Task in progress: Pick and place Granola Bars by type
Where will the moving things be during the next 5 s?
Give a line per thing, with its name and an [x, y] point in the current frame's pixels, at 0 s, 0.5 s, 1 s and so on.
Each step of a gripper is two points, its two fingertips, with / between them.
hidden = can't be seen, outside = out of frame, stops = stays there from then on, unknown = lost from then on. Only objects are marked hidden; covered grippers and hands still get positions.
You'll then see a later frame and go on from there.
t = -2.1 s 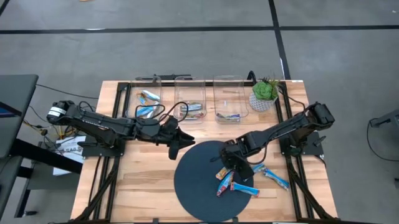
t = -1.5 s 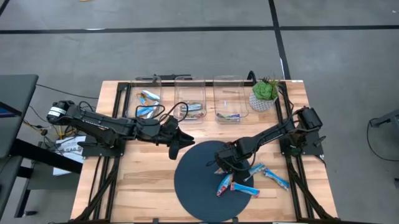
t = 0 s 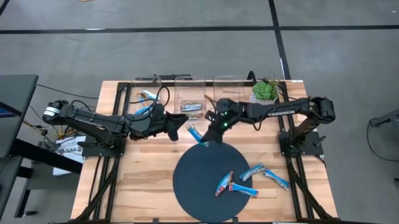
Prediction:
blue and orange granola bar: [197, 136] [192, 124] [191, 119] [190, 116] [191, 116] [191, 116] [193, 117] [193, 117] [190, 118] [167, 105] [150, 97]
robot's left gripper: [186, 114]/[188, 117] [184, 114]/[187, 116] [183, 110]/[185, 112] [187, 108]/[189, 110] [189, 111]/[191, 113] [189, 113]/[191, 115] [194, 115]/[195, 117] [194, 115]/[195, 116] [192, 117]/[193, 118] [170, 104]/[171, 105] [144, 95]/[145, 96]
robot's right gripper: [200, 142]/[200, 141] [194, 131]/[194, 131] [190, 124]/[190, 123] [189, 123]/[189, 122] [189, 122]/[189, 122] [189, 122]/[189, 121] [188, 122]/[188, 122] [189, 122]/[188, 121] [192, 128]/[192, 124] [196, 134]/[197, 130] [199, 136]/[200, 132]

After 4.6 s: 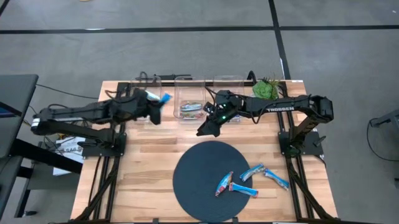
blue and orange granola bar: [161, 102] [147, 96] [140, 93] [142, 96] [145, 98] [145, 100] [145, 102] [144, 106] stops
robot's left gripper: [164, 102]/[165, 102] [141, 94]/[142, 95] [140, 95]/[141, 96] [145, 97]/[145, 98] [147, 95]/[148, 96] [148, 99]/[148, 99] [148, 102]/[148, 103] [144, 99]/[147, 104] [148, 91]/[153, 97] [158, 93]/[160, 100] [153, 103]/[155, 109]
robot's right gripper: [197, 135]/[198, 131] [199, 136]/[200, 132] [200, 136]/[201, 132] [201, 136]/[203, 133] stops

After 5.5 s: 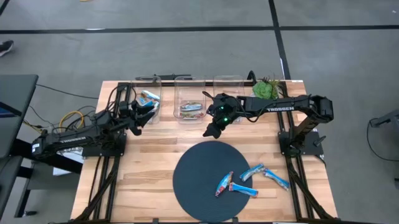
robot's left gripper: [154, 106]/[154, 112] [151, 106]/[152, 111] [150, 105]/[151, 110] [152, 109]/[153, 115] [156, 118]/[157, 123] stops
robot's right gripper: [204, 136]/[206, 133] [204, 136]/[206, 133] [204, 136]/[206, 133] [204, 137]/[206, 134] [206, 138]/[208, 135] [207, 142]/[209, 138] [217, 168]/[215, 164] [229, 177]/[226, 170] [234, 182]/[229, 175] [230, 186]/[225, 180] [227, 189]/[222, 183]

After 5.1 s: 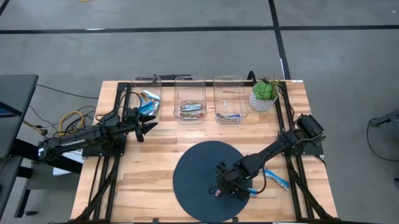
blue and red granola bar: [224, 184] [224, 184] [224, 184] [213, 169] [203, 153] [197, 126] [192, 103] [190, 101] [190, 106] stops
robot's right gripper: [227, 189]/[222, 183] [226, 187]/[221, 181] [224, 185]/[223, 183] [217, 178]/[216, 177] [202, 154]/[202, 152] [198, 120]/[198, 119] [191, 104]/[192, 103] [190, 103]/[190, 102] [191, 107]/[191, 106] stops

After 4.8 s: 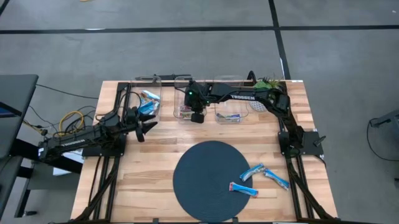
robot's right gripper: [192, 109]/[192, 108] [192, 110]/[192, 107] [191, 111]/[192, 106] [189, 109]/[191, 104] [207, 127]/[208, 122] [238, 153]/[238, 148] [255, 171]/[252, 166] [257, 174]/[253, 165] [256, 174]/[252, 166] [254, 173]/[253, 169] [254, 173]/[253, 170]

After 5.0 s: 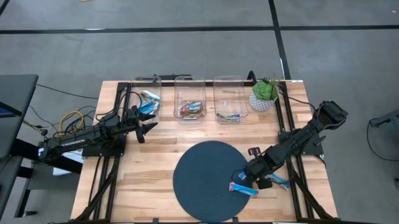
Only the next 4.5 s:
blue granola bar: [251, 172] [239, 166] [236, 154] [233, 140] [231, 114] [234, 94] [234, 94] [229, 99] [229, 102] [230, 104]
robot's right gripper: [254, 173]/[253, 170] [241, 169]/[241, 167] [233, 153]/[232, 151] [230, 146]/[230, 144] [226, 116]/[226, 114] [231, 95]/[232, 93] [230, 97]/[231, 95] [229, 103]/[230, 101] [231, 105]/[231, 103] [234, 106]/[234, 104]

